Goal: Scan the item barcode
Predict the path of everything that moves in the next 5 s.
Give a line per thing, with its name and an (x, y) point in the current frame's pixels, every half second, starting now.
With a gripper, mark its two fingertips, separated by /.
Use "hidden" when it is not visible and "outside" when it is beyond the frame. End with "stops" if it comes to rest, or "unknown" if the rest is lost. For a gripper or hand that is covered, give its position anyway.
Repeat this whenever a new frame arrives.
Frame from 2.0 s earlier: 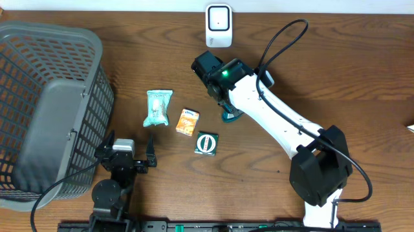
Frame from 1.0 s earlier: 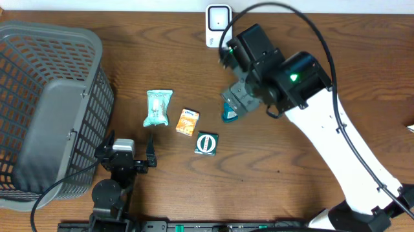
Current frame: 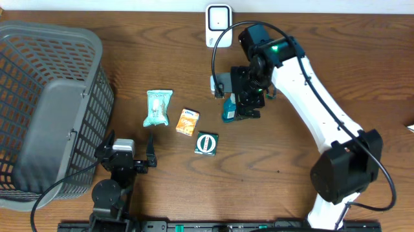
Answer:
teal mouthwash bottle: (233, 108) (233, 108) (233, 106) (229, 106) (219, 107) (215, 118) (220, 97) (229, 66) hidden (234, 8) (241, 10)
robot's right gripper: (235, 118)/(232, 87) (235, 116)/(231, 88) (234, 109)/(232, 97) (230, 106)/(231, 98) (221, 105)/(223, 99) (218, 113)/(220, 108) (221, 90)/(225, 84) (227, 54)/(235, 48) (233, 10)/(243, 5) (220, 10)/(227, 6) (224, 4)/outside

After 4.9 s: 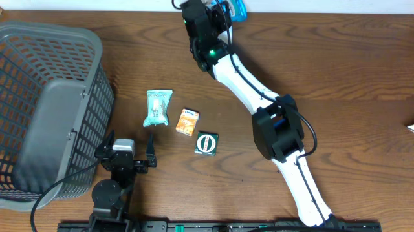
teal mouthwash bottle: (230, 9) (283, 16) (370, 58) hidden hidden hidden (408, 96) stops
robot's right gripper: (220, 7)/(227, 2) (276, 13)/(283, 8) (363, 47)/(372, 44) (408, 78)/outside (386, 76)/outside (308, 38)/(341, 42) (231, 77)/(262, 72) (201, 145)/(222, 124) (202, 160)/(217, 136) (211, 154)/(221, 138) (216, 134)/(232, 120)

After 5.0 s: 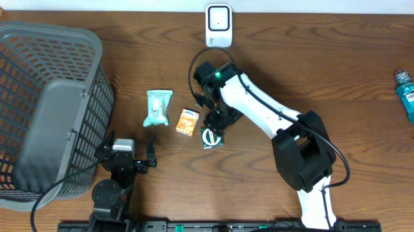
dark green box with white circle: (212, 137) (212, 137) (212, 137) hidden (219, 133) (219, 133) (219, 134) (221, 135) (229, 134) (231, 124) (219, 90)
robot's right gripper: (216, 134)/(232, 120) (188, 140)/(195, 137) (198, 151)/(201, 150) (224, 144)/(230, 142) (199, 124)/(230, 123) (209, 123)/(235, 123) (208, 132)/(228, 132) (217, 135)/(232, 135) (224, 129)/(239, 132) (221, 130)/(235, 132) (211, 72)/(224, 73)

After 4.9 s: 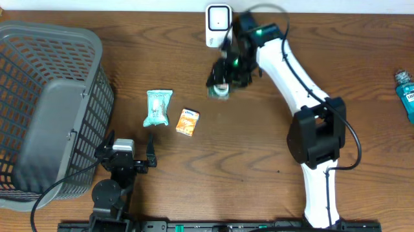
dark green box with white circle: (219, 90) hidden (217, 14) (216, 11) hidden hidden (381, 96) stops
robot's right gripper: (210, 88)/(223, 90) (216, 27)/(230, 27) (212, 14)/(226, 13) (212, 12)/(226, 10) (259, 29)/(274, 26) (357, 70)/(374, 71) (369, 84)/(400, 93) (304, 22)/(330, 32) (192, 91)/(210, 72) (182, 113)/(193, 94) (185, 119)/(192, 108)

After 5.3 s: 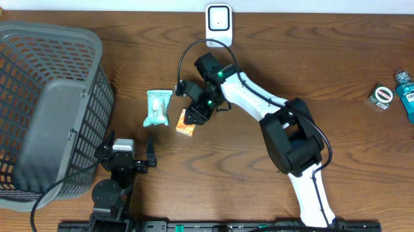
small orange packet: (188, 122) (209, 112) (230, 102) (235, 112) (236, 113) (236, 115) (235, 121) (232, 123) (224, 105) (213, 66) (218, 36)
robot's right gripper: (186, 123)/(192, 112) (187, 118)/(187, 118) (237, 100)/(237, 100) (237, 98)/(249, 101) (238, 102)/(248, 101) (234, 110)/(242, 107) (241, 117)/(241, 117) (238, 124)/(238, 124) (231, 108)/(231, 108) (219, 59)/(219, 59) (222, 19)/(222, 19)

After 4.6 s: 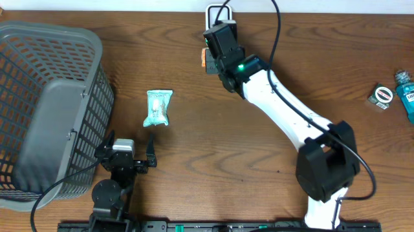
small orange packet: (212, 58) (219, 30) (220, 14) (232, 17) hidden hidden (388, 76) stops
mint green wipes pack: (158, 108) (158, 108) (158, 108) (158, 108) (158, 108) (158, 108) (158, 108) (158, 108) (166, 111) (181, 116) (195, 122)
robot's right gripper: (219, 52)/(219, 52) (227, 15)/(227, 15) (226, 12)/(226, 12) (237, 20)/(237, 20) (351, 43)/(351, 43) (383, 69)/(411, 82) (281, 39)/(308, 46) (166, 89)/(190, 79) (147, 97)/(147, 97) (159, 114)/(159, 114) (195, 109)/(196, 108)

